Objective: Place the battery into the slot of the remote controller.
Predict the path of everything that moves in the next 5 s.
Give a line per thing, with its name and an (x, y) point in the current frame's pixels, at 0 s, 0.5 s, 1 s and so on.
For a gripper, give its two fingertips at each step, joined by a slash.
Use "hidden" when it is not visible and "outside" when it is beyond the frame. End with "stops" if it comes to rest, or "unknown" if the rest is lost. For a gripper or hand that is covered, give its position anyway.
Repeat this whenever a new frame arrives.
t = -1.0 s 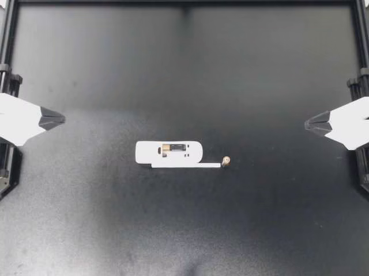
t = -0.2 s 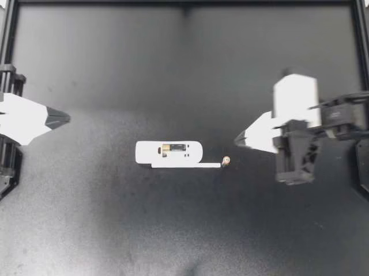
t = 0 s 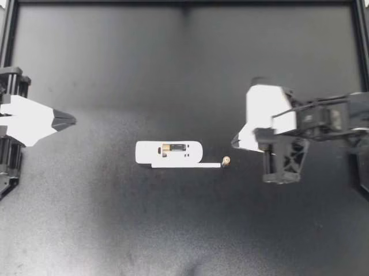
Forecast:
black and copper battery: (225, 162) (225, 162) (225, 162) (225, 162) (225, 162) (224, 162) (208, 153) (191, 150) (181, 150) (179, 152) (178, 153)
robot's left gripper: (61, 121)/(61, 121) (63, 122)/(63, 122) (63, 123)/(63, 123) (63, 123)/(63, 123) (64, 123)/(64, 124) (64, 124)/(64, 124) (102, 134)/(102, 134) (132, 142)/(132, 142) (140, 146)/(140, 146) stops
robot's right gripper: (238, 145)/(238, 145) (231, 162)/(231, 139) (228, 166)/(228, 144) (228, 169)/(228, 147) (227, 171)/(227, 149) (227, 165)/(227, 156) (214, 158)/(214, 149) (199, 149)/(199, 141) (190, 152)/(191, 144) (186, 155)/(187, 147) (184, 156)/(184, 148)

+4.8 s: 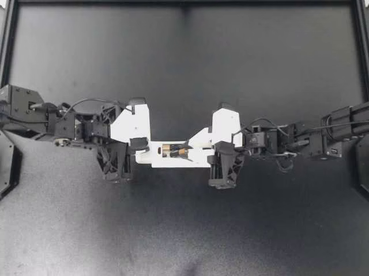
robot's left gripper: (140, 148)/(140, 148) (140, 148)/(140, 148) (140, 147)/(140, 147) (139, 148)/(139, 148) (139, 148)/(139, 148) (139, 148)/(139, 148) (139, 148)/(139, 148) (139, 148)/(139, 148) (166, 145)/(166, 145) (176, 151)/(176, 151) (168, 141)/(168, 141)
robot's right gripper: (185, 156)/(186, 148) (183, 158)/(184, 150) (181, 164)/(183, 141) (185, 143)/(198, 139) (196, 149)/(196, 149) (193, 152)/(193, 152) (188, 153)/(188, 153) (189, 155)/(189, 155) (214, 139)/(214, 139) (215, 138)/(215, 138) (211, 121)/(211, 121)

